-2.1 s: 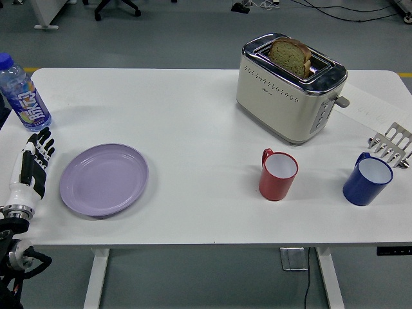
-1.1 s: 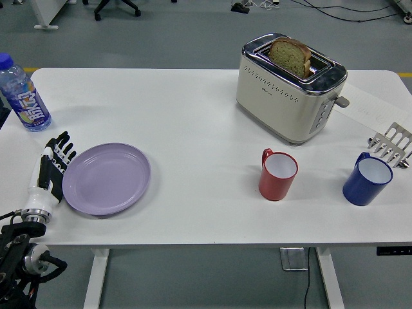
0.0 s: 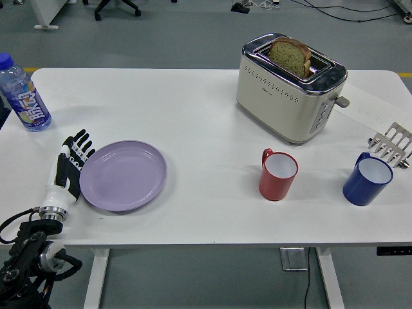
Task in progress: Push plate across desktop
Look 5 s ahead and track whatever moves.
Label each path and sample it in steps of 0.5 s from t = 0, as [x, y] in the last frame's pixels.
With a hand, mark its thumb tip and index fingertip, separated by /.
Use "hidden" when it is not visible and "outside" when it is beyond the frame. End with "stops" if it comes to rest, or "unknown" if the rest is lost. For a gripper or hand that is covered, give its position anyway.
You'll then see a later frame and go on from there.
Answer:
purple plate: [124, 176] [131, 176] [139, 176] [148, 176] [159, 176] [168, 176] [175, 176] [181, 179] [188, 182] [196, 185] [201, 188]
black and white robot hand: [71, 137]/[84, 130] [80, 136]/[93, 129] [89, 136]/[103, 129] [101, 139]/[114, 131] [113, 138]/[126, 131] [122, 134]/[136, 127] [131, 135]/[144, 128] [138, 136]/[152, 130] [147, 136]/[162, 131] [156, 138]/[170, 133] [162, 138]/[176, 133]

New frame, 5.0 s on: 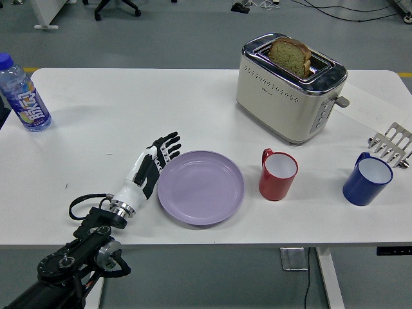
black and white robot hand: [162, 138]/[176, 133] [167, 138]/[182, 133] [166, 137]/[181, 131] [147, 125]/[162, 119] [111, 113]/[126, 107] [81, 116]/[97, 110] [61, 117]/[79, 113] [48, 113]/[65, 109] [42, 113]/[59, 108] [39, 113]/[56, 108] [44, 117]/[61, 111]

